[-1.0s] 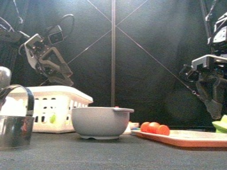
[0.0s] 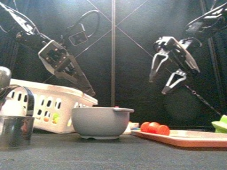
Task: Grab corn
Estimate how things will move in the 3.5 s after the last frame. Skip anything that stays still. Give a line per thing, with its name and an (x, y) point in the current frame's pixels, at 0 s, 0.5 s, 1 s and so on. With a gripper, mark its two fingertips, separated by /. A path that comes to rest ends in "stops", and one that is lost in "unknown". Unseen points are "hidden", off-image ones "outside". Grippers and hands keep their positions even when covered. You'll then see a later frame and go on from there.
robot's left gripper: (88, 83)/(80, 76) (95, 82)/(88, 75) (99, 90)/(96, 82) (97, 100)/(93, 93) (96, 104)/(93, 99) (96, 109)/(92, 105) (95, 109)/(93, 105) (100, 94)/(99, 87)
robot's right gripper: (153, 77)/(166, 89) (147, 80)/(158, 90) (150, 88)/(160, 96) (150, 88)/(160, 96) (150, 91)/(160, 98) stops

